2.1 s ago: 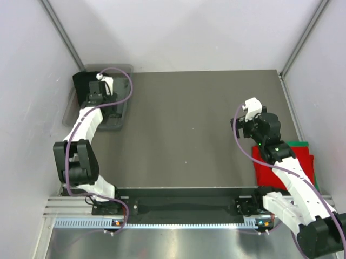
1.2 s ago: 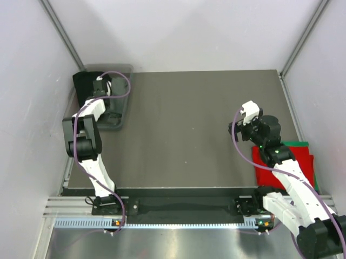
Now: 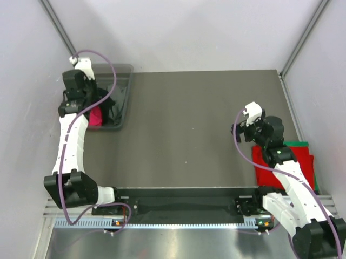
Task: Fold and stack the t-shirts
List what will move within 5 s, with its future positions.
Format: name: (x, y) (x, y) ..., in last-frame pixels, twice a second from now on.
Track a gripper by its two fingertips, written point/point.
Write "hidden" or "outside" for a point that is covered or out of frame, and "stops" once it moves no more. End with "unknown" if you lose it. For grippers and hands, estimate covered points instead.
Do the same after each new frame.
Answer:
black t-shirt: (93, 98) (134, 85) (178, 105) (183, 114) (182, 112) (181, 111) (181, 111) (193, 109) (201, 108) (203, 109) (204, 111)
robot's left gripper: (95, 90)/(95, 90) (133, 43)/(133, 43) (167, 82)/(167, 82) (173, 98)/(173, 98) (174, 83)/(174, 83) (174, 83)/(174, 83) (174, 84)/(174, 84) (159, 81)/(175, 88) (172, 113)/(180, 120) (177, 125)/(177, 125) (153, 102)/(153, 102)
robot's right gripper: (232, 130)/(250, 121) (234, 130)/(252, 121) (234, 130)/(249, 119) (208, 131)/(215, 116) (183, 135)/(186, 119) (184, 121)/(189, 109) (183, 119)/(188, 108) (203, 88)/(203, 88) (243, 70)/(243, 70) (247, 72)/(247, 72) (270, 84)/(270, 84)

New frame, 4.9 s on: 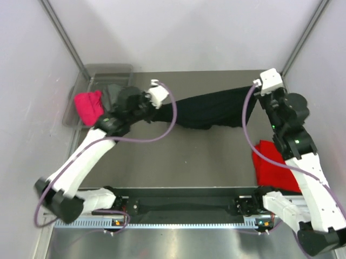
black t-shirt: (207, 110) (189, 123) (197, 141) (198, 141) (198, 141) (199, 140) (204, 138) (205, 135) stops
robot's left gripper: (159, 108)/(159, 108) (154, 94)/(154, 94) (154, 113)/(159, 119) (141, 156)/(144, 164) (147, 167)/(150, 175) (149, 168)/(149, 168) (149, 143)/(149, 143) (153, 109)/(153, 111) (146, 117)/(151, 124) (145, 119)/(150, 124) (145, 124)/(149, 127)
robot's right gripper: (266, 83)/(266, 83) (281, 84)/(281, 84) (261, 101)/(261, 101) (258, 100)/(258, 100) (258, 101)/(258, 101) (257, 102)/(257, 102) (263, 104)/(263, 104) (262, 83)/(262, 83) (255, 96)/(255, 96) (253, 99)/(253, 99) (252, 99)/(252, 99)

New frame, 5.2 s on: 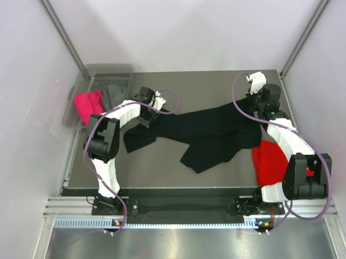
robot's left gripper: (145, 125)/(149, 127) (146, 126)/(149, 128) (147, 127)/(148, 128) (145, 122)/(145, 122) (134, 113)/(134, 113) (139, 118)/(139, 118) (140, 115)/(140, 115) (141, 118)/(141, 118) (141, 118)/(141, 118) (141, 119)/(141, 119) (140, 108)/(140, 108)
robot's right gripper: (252, 99)/(252, 99) (252, 99)/(252, 99) (252, 100)/(252, 100) (253, 99)/(253, 99) (262, 97)/(262, 97) (266, 94)/(266, 94) (257, 111)/(264, 108) (253, 132)/(258, 129) (254, 139)/(260, 136) (256, 141)/(256, 141) (264, 104)/(264, 104)

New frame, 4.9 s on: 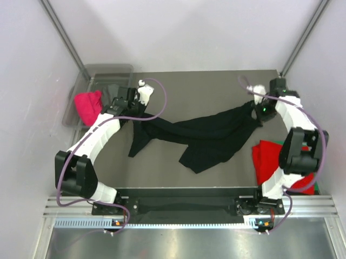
black t-shirt: (201, 135) (197, 131) (203, 137) (200, 123) (210, 113) (206, 113) (200, 114) (214, 102) (213, 82) (204, 103) (198, 123)
robot's left gripper: (141, 115)/(141, 115) (138, 102)/(138, 102) (145, 122)/(145, 122) (137, 101)/(137, 101) (114, 72)/(114, 72) (79, 68)/(79, 68) (59, 55)/(59, 55) (112, 50)/(112, 50) (91, 47)/(91, 47) (45, 46)/(45, 46) (106, 47)/(106, 47)
robot's right gripper: (259, 123)/(259, 123) (273, 96)/(273, 96) (272, 106)/(272, 106) (287, 98)/(287, 98) (343, 54)/(343, 54) outside outside (329, 39)/(329, 39) (341, 48)/(341, 48) outside (331, 52)/(331, 52)

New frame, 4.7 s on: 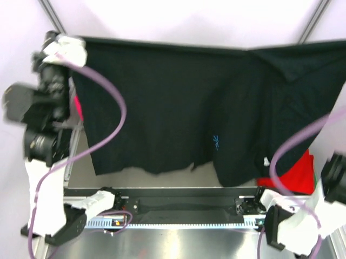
black t-shirt: (200, 109) (197, 132) (203, 133) (205, 135) (205, 129) (205, 132) (207, 149) (194, 160) (199, 145) (201, 137) (203, 129)
robot's left gripper: (53, 31)/(53, 31) (126, 72)/(126, 72) (147, 77)/(147, 77) (151, 87)/(151, 87) (111, 64)/(111, 64) (60, 74)/(60, 74) (60, 63)/(60, 63) (124, 93)/(124, 93) (138, 90)/(138, 90) (147, 67)/(147, 67) (163, 52)/(163, 52)
robot's right gripper: outside (301, 84)/(301, 84) (283, 87)/(283, 87) (278, 79)/(278, 79) (321, 65)/(321, 65) outside outside (271, 85)/(271, 85) (266, 77)/(266, 77) (266, 70)/(266, 70) (260, 74)/(260, 74)

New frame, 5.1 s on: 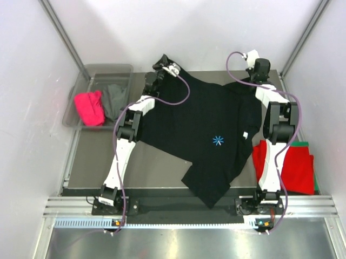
black t-shirt: (203, 127) (204, 127) (204, 126) (206, 123) (206, 114) (194, 115) (211, 132) (198, 150) (195, 138) (196, 134) (200, 123)
robot's left gripper: (165, 56)/(165, 56) (165, 46)/(165, 46) (160, 59)/(160, 59) (156, 63)/(156, 63) (123, 57)/(123, 57) (53, 72)/(53, 72) (62, 72)/(62, 72) (123, 105)/(123, 105) (134, 88)/(134, 88) (140, 74)/(140, 74) (144, 79)/(144, 79)
robot's right gripper: (260, 74)/(260, 74) (259, 75)/(259, 75) (263, 62)/(263, 62) (263, 69)/(263, 69) (300, 36)/(300, 36) outside outside (270, 68)/(270, 68) (258, 67)/(258, 67) (258, 72)/(258, 72) (264, 56)/(264, 56)

